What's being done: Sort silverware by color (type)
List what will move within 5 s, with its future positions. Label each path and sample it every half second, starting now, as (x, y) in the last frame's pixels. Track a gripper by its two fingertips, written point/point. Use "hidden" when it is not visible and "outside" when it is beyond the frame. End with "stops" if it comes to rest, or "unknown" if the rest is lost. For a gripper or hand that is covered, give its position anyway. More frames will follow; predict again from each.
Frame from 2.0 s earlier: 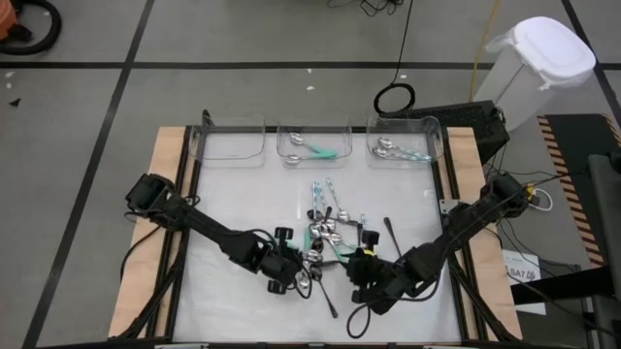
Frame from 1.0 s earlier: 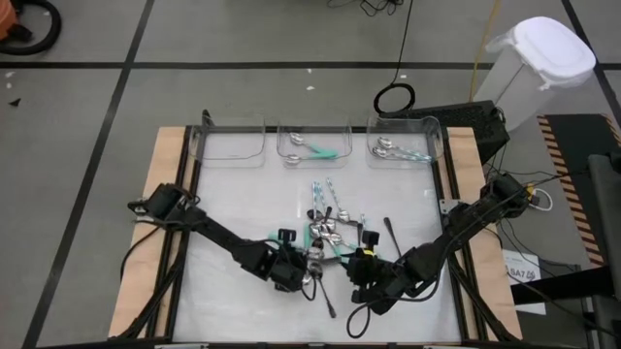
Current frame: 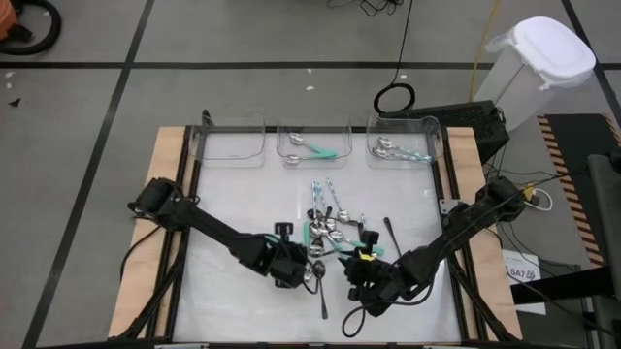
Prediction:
black metal spoon: (321, 255) (311, 248) (301, 241) (300, 242) (307, 251) (311, 257) (312, 259) (312, 260) (315, 258) (322, 236) (316, 190)
robot's left gripper: (297, 249)/(297, 249) (282, 231)/(282, 231) (285, 239)/(285, 239) (295, 244)/(295, 244) (304, 256)/(304, 256) (307, 260)/(307, 260) (308, 262)/(308, 262) (310, 264)/(310, 264) (311, 262)/(311, 263) (294, 235)/(294, 243) (292, 214)/(293, 220)
robot's right gripper: (339, 257)/(340, 251) (335, 256)/(336, 251) (312, 266)/(314, 261) (302, 279)/(303, 274) (302, 275)/(304, 269) (302, 266)/(303, 260) (298, 266)/(299, 260) (296, 265)/(297, 259) (301, 261)/(301, 260) (318, 229)/(318, 229) (320, 190)/(320, 190)

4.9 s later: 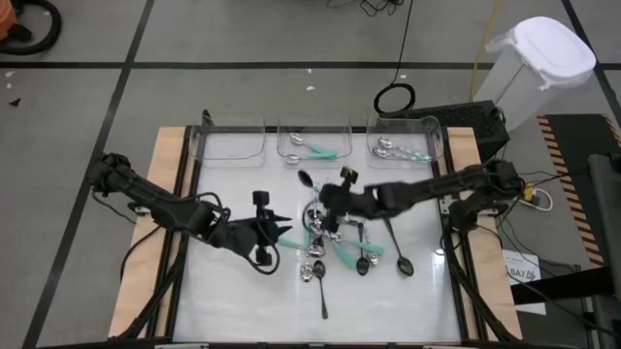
black metal spoon: (316, 191) (317, 186) (318, 185) (317, 190) (316, 192) (314, 193) (311, 195) (305, 185) (274, 142) (249, 139) (246, 145)
robot's left gripper: (292, 219)/(293, 226) (300, 198)/(300, 206) (315, 192)/(312, 199) (321, 191)/(315, 194) (318, 188)/(315, 190) (319, 189)/(316, 190) (316, 188)/(316, 188) (311, 175)/(311, 175) (270, 139)/(270, 140) (240, 134)/(240, 135) (240, 141)/(240, 142)
robot's right gripper: (320, 194)/(320, 194) (324, 185)/(324, 185) (325, 198)/(325, 198) (328, 202)/(328, 202) (328, 209)/(328, 208) (329, 210)/(329, 209) (330, 210)/(330, 209) (332, 207)/(332, 199) (349, 187)/(353, 177) (348, 196)/(351, 185) (348, 207)/(350, 195)

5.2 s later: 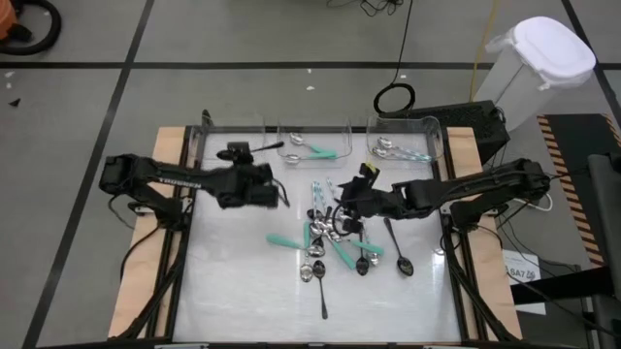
black metal spoon: (250, 150) (253, 155) (257, 161) (259, 165) (261, 164) (265, 165) (269, 177) (271, 189) stops
robot's left gripper: (249, 149)/(249, 149) (257, 160)/(257, 160) (257, 160)/(257, 160) (257, 160)/(257, 160) (257, 159)/(257, 161) (262, 165)/(266, 176) (265, 175)/(267, 189) (269, 179)/(270, 193) (270, 181)/(270, 194) (271, 181)/(272, 194) (272, 186)/(272, 192)
robot's right gripper: (333, 197)/(337, 185) (309, 190)/(312, 177) (300, 171)/(303, 158) (284, 168)/(285, 158) (284, 164)/(284, 164) (290, 161)/(290, 161) (291, 183)/(291, 183) (291, 191)/(291, 191) stops

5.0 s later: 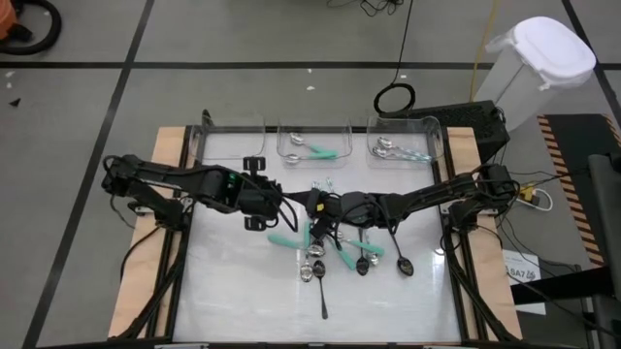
black metal spoon: (273, 192) (271, 190) (263, 166) (248, 147) (231, 132) (232, 139) (233, 145) (235, 151) stops
robot's left gripper: (272, 186)/(272, 192) (269, 188)/(269, 189) (258, 166)/(258, 167) (243, 143)/(243, 144) (230, 137)/(230, 138) (233, 143)/(233, 143) (233, 149)/(234, 150) (229, 143)/(231, 148) (231, 128)/(234, 134) (258, 170)/(260, 176) (284, 226)/(284, 234)
robot's right gripper: (290, 194)/(290, 194) (291, 193)/(290, 192) (313, 184)/(313, 174) (332, 210)/(332, 200) (339, 219)/(339, 208) (342, 220)/(343, 209) (342, 222)/(344, 210) (342, 222)/(344, 210) (342, 222)/(344, 210) (350, 220)/(351, 209) (346, 236)/(349, 224)

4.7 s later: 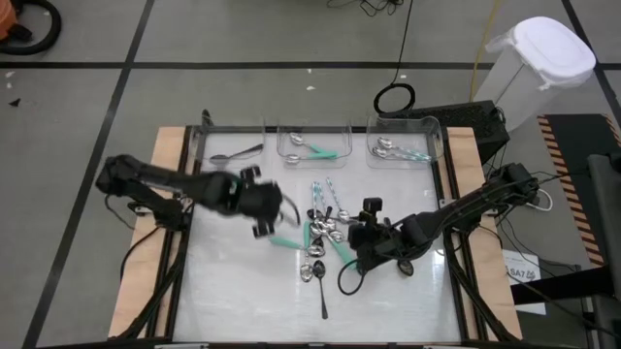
teal-handled spoon: (296, 245) (296, 245) (296, 245) (296, 245) (298, 241) (298, 243) (313, 244) (333, 246) (352, 247) (359, 244) (362, 243)
robot's left gripper: (274, 196)/(275, 203) (284, 240)/(283, 247) (295, 247)/(294, 254) (295, 239)/(294, 245) (296, 236)/(295, 241) (295, 241)/(294, 243) (311, 250)/(310, 253) (337, 245)/(336, 248) (359, 239)/(359, 243) (364, 239)/(364, 243) (374, 242)/(374, 246)
robot's right gripper: (350, 229)/(351, 217) (343, 247)/(346, 235) (342, 275)/(344, 262) (345, 283)/(346, 271) (342, 276)/(343, 264) (338, 272)/(338, 260) (355, 274)/(355, 262) (358, 261)/(359, 250) (345, 254)/(345, 242) (352, 242)/(353, 228) (355, 248)/(355, 235)

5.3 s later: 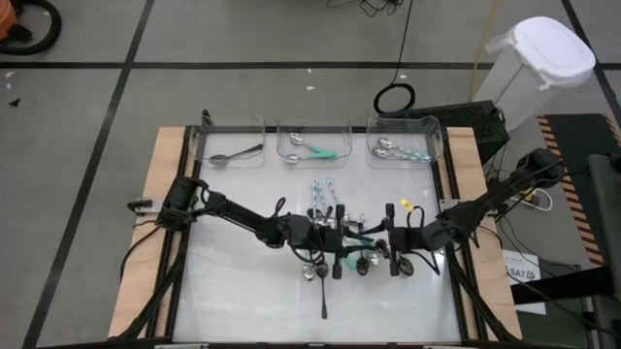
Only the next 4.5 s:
teal-handled spoon: (363, 244) (362, 218) (362, 192) (354, 161) (329, 129) (325, 128) (324, 130) (323, 133) (321, 137) (317, 143)
robot's left gripper: (374, 242)/(374, 246) (373, 241)/(373, 245) (327, 208)/(329, 221) (307, 213)/(309, 225) (299, 219)/(301, 231) (299, 226)/(300, 238) stops
robot's right gripper: (359, 244)/(358, 234) (360, 245)/(360, 240) (353, 215)/(354, 209) (336, 151)/(338, 146) (317, 131)/(318, 126) (323, 134)/(325, 130) (324, 135)/(325, 131) (324, 140)/(325, 136) stops

